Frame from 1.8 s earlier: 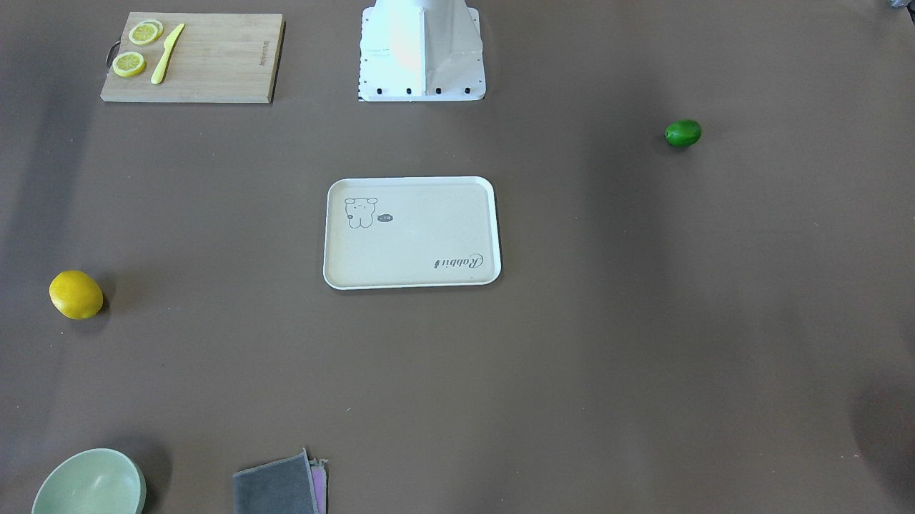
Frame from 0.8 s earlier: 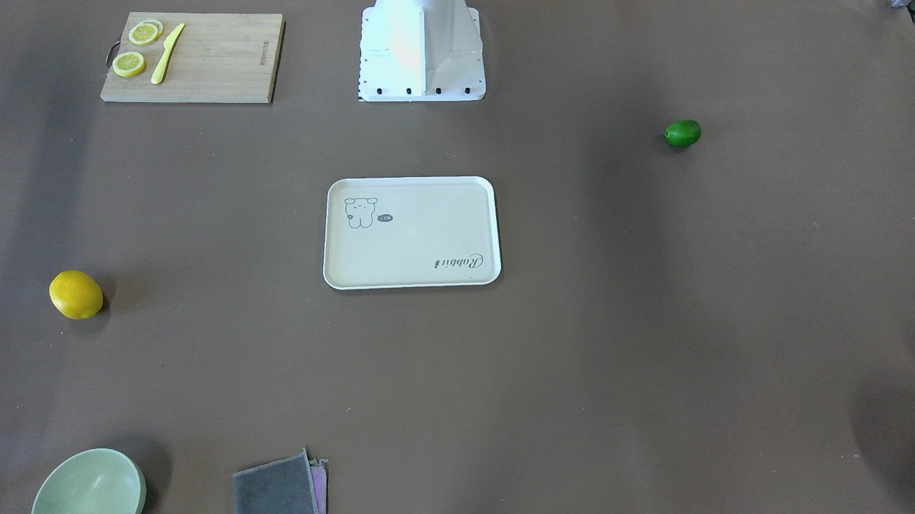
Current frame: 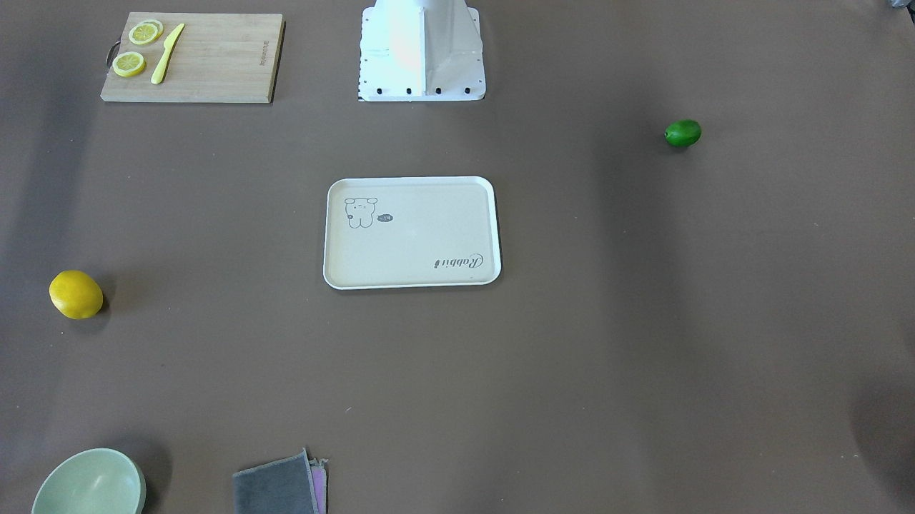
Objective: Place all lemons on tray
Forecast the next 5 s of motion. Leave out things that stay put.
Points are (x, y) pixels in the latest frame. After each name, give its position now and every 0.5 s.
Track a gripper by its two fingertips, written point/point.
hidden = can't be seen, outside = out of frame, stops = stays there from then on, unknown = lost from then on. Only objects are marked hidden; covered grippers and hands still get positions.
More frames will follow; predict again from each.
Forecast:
green lemon: (683, 133) (683, 133) (683, 133) (683, 133) (683, 133) (683, 132) (683, 132) (682, 131) (645, 141) (597, 156) (527, 193)
robot's left gripper: outside outside (862, 193)/(810, 169) (782, 172)/(741, 146) (743, 145)/(710, 114) (718, 139)/(690, 106) (703, 145)/(677, 112) (693, 139)/(677, 118) (664, 141)/(648, 120) (606, 163)/(589, 143) (537, 200)/(515, 183)

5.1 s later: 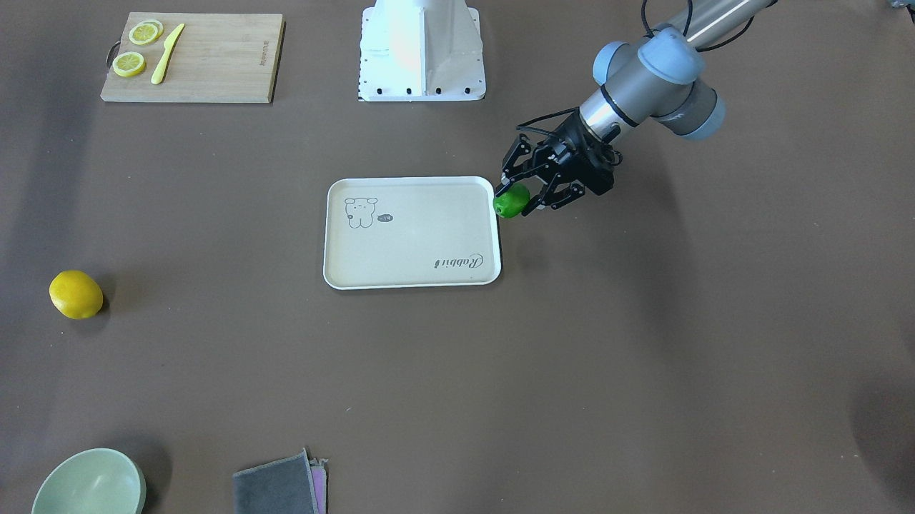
green lemon: (512, 201) (470, 243) (463, 252) (459, 258) stops
yellow lemon: (76, 294) (76, 294) (76, 294) (76, 294) (76, 294) (76, 294) (76, 294) (76, 294) (76, 294) (132, 286) (211, 275)
robot's left gripper: (523, 210)/(499, 193) (482, 251)/(456, 238) (479, 249)/(439, 230) (528, 252)/(483, 230) (708, 261)/(651, 238) outside/(873, 205) outside stops
robot's right gripper: outside outside outside outside outside outside (18, 215)/outside (74, 254)/(12, 281) (98, 274)/(42, 302) (114, 285)/(72, 306) (169, 283)/(131, 298)

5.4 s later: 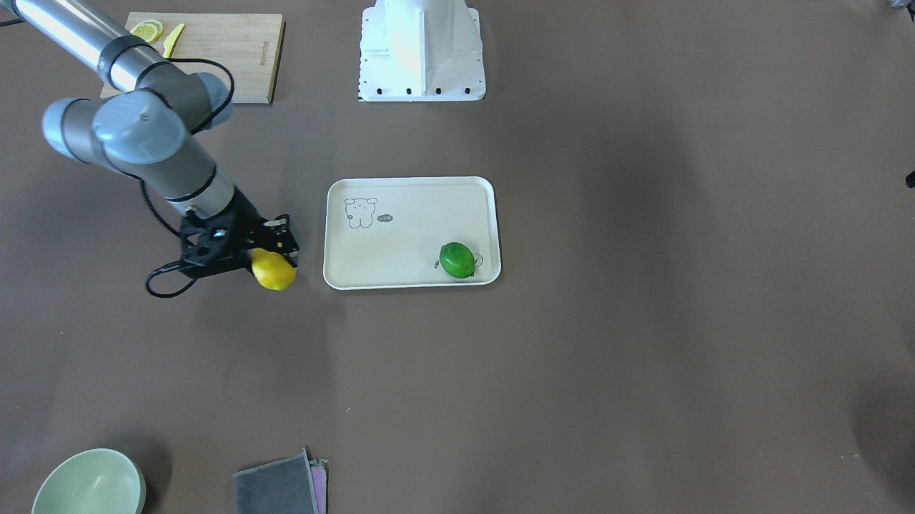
yellow lemon: (272, 267) (326, 255) (361, 250) stops
robot's left gripper: outside/(914, 185) outside/(914, 185) outside/(914, 185) outside outside/(914, 176) outside outside outside outside stops
robot's right gripper: (294, 267)/(260, 275) (377, 247)/(341, 249) (386, 247)/(336, 249) (343, 263)/(286, 269) (207, 275)/(142, 292) (23, 252)/outside outside outside outside outside outside

